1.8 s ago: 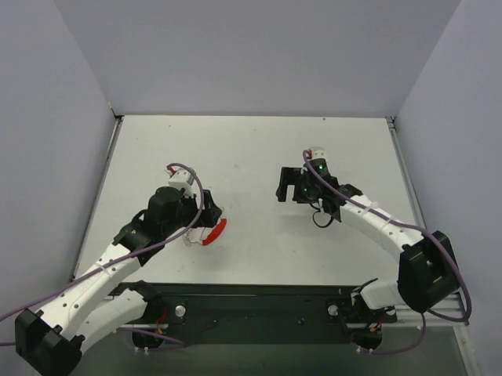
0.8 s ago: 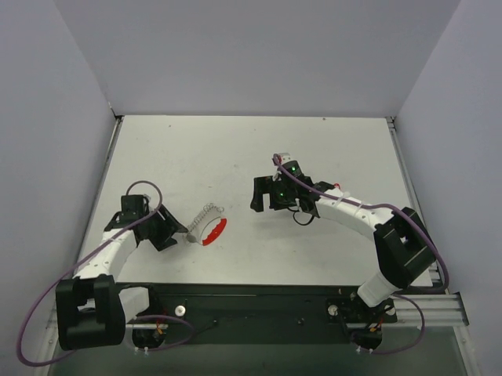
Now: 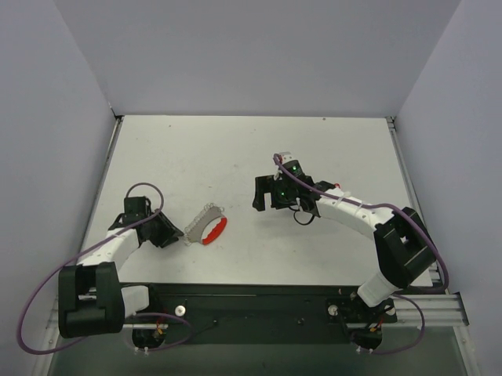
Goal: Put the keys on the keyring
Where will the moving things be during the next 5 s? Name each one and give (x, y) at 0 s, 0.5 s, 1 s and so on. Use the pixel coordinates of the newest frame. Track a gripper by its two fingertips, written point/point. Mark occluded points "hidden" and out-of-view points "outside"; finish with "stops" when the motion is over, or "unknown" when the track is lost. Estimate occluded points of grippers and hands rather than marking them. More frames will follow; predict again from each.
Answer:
metal keyring holder with red handle: (206, 224) (206, 224) (204, 222) (214, 213) (233, 218) (247, 232) (257, 245) (260, 247) (259, 247) (250, 236) (249, 241)
robot's left gripper: (177, 239)/(182, 233) (177, 237)/(184, 230) (186, 237)/(186, 237) (189, 224)/(189, 224) (211, 213)/(211, 213) (221, 220)/(221, 220) (232, 224)/(232, 224) (236, 224)/(236, 224) (236, 224)/(236, 224) (223, 207)/(234, 221) (227, 198)/(235, 211)
robot's right gripper: (255, 204)/(276, 200) (255, 204)/(277, 200) (256, 205)/(277, 200) (255, 204)/(277, 199) (254, 196)/(270, 187) (252, 215)/(255, 201) (243, 227)/(244, 215) (236, 224)/(237, 217) (238, 221)/(238, 221) (243, 212)/(243, 211) (241, 216)/(241, 216)

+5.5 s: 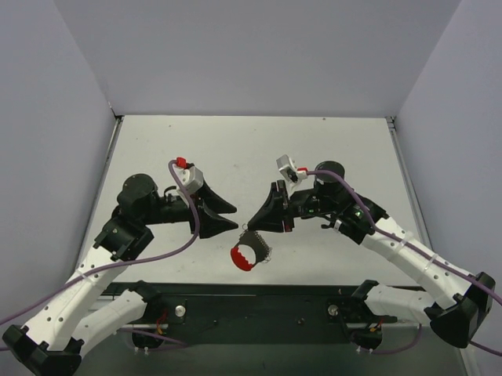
metal keyring holder with red handle: (251, 249) (252, 251) (251, 251) (252, 249) (252, 244) (254, 239) (251, 234) (252, 234) (251, 233) (252, 233) (257, 236)
robot's left gripper: (236, 209)/(238, 224) (241, 215)/(241, 228) (245, 218)/(244, 228) (246, 224)/(246, 226) (248, 224)/(248, 224) (244, 216)/(244, 216) (243, 211)/(243, 211) (247, 211)/(247, 211) (249, 211)/(249, 211) (249, 205)/(250, 212) (235, 194)/(239, 216)
robot's right gripper: (248, 225)/(248, 225) (248, 227)/(248, 227) (247, 226)/(247, 226) (247, 225)/(247, 225) (250, 224)/(255, 198) (261, 215)/(269, 187) (261, 214)/(264, 191) (256, 214)/(257, 195) (254, 210)/(253, 208) (253, 210)/(253, 210) (259, 215)/(259, 215)

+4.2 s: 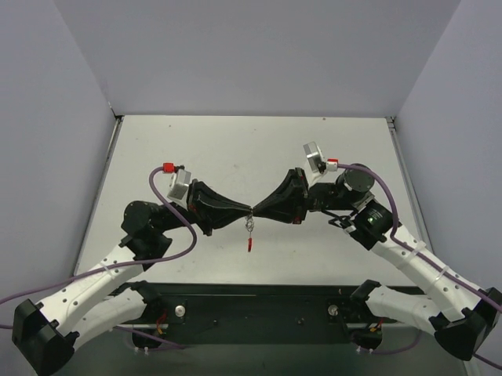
metal keyring holder with red handle: (249, 231) (254, 234) (260, 237) (265, 238) (260, 238) (268, 233) (271, 236) (268, 231) (265, 230) (254, 230) (268, 239)
robot's left gripper: (250, 210)/(250, 210) (237, 196)/(241, 218) (245, 200)/(248, 220) (253, 213)/(254, 230) (263, 221)/(264, 232) (262, 222)/(263, 227) (262, 223)/(262, 223) (253, 218)/(253, 218) stops
robot's right gripper: (253, 211)/(253, 211) (255, 213)/(255, 213) (260, 217)/(260, 217) (261, 220)/(261, 220) (261, 221)/(261, 221) (261, 220)/(261, 220) (262, 221)/(262, 221) (269, 231)/(274, 201) (263, 223)/(267, 203) (262, 218)/(262, 215) (267, 223)/(273, 197)

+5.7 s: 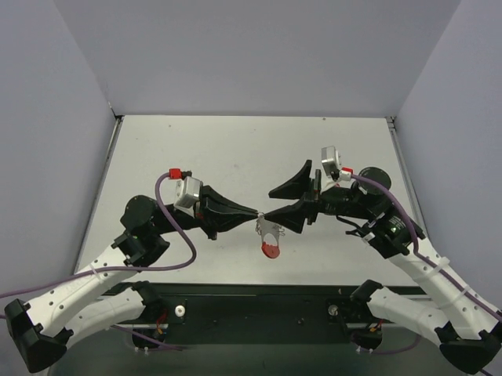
metal keyring holder with red handle: (270, 236) (257, 236) (264, 234) (264, 234) (258, 234) (257, 233) (264, 237) (262, 240) (261, 236) (256, 234) (256, 235)
robot's left gripper: (257, 213)/(257, 213) (255, 214)/(255, 214) (255, 213)/(255, 213) (256, 213)/(256, 213) (257, 211)/(257, 211) (255, 213)/(255, 219) (258, 220)/(259, 229) (261, 219)/(261, 225) (262, 219)/(262, 219) (254, 218)/(254, 218) (254, 216)/(254, 216)
robot's right gripper: (265, 213)/(268, 195) (264, 213)/(265, 196) (266, 215)/(266, 200) (260, 212)/(259, 206) (258, 211)/(258, 211) (259, 215)/(259, 215) (261, 218)/(261, 218) (261, 219)/(261, 219) (264, 216)/(266, 202) (276, 202)/(290, 176) (290, 174)/(311, 166)

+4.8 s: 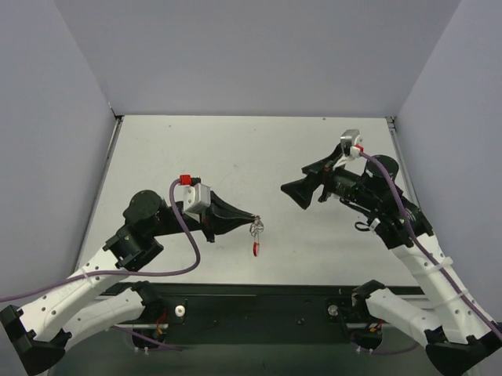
key with red tag: hidden (337, 190) (337, 190) (338, 191) (337, 192) (332, 191) (321, 189) (310, 191) (305, 201) stops
robot's right gripper: (282, 184)/(301, 167) (310, 173)/(332, 179) (325, 187)/(344, 194) (334, 194)/(342, 197) (333, 194)/(336, 195) (331, 194)/(331, 194) (322, 193)/(322, 193) (314, 193)/(314, 193) (304, 196)/(311, 198) (302, 199)/(309, 202) (301, 205)/(307, 206)

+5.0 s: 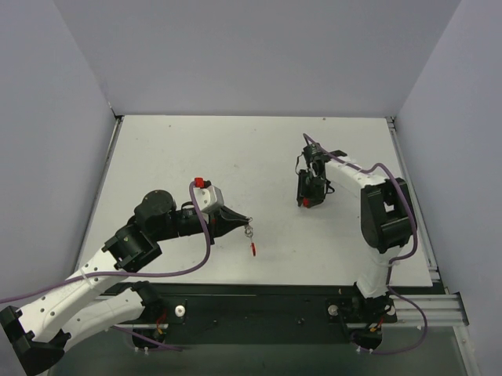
metal keyring holder with red handle: (250, 237) (250, 237) (249, 237) (249, 237) (247, 238) (243, 239) (236, 236) (233, 241) (237, 249) (245, 255) (253, 255)
key with red tag: (306, 202) (307, 203) hidden hidden (293, 189) (280, 208) (272, 225) (276, 244) (276, 249) (272, 245) (270, 244)
robot's left gripper: (248, 220)/(248, 220) (248, 220)/(248, 220) (248, 221)/(248, 221) (248, 220)/(248, 220) (246, 221)/(246, 221) (241, 221)/(241, 221) (234, 220)/(234, 220) (226, 225)/(226, 225) (233, 234)/(233, 234) (247, 240)/(247, 240) (249, 239)/(249, 239)
robot's right gripper: (300, 205)/(306, 206) (302, 207)/(306, 207) (303, 207)/(303, 207) (299, 191)/(299, 191) (294, 192)/(294, 192) (285, 214)/(285, 214) (280, 225)/(280, 225) (280, 239)/(280, 239) (274, 243)/(274, 243) (271, 241)/(271, 241) (265, 230)/(265, 230)

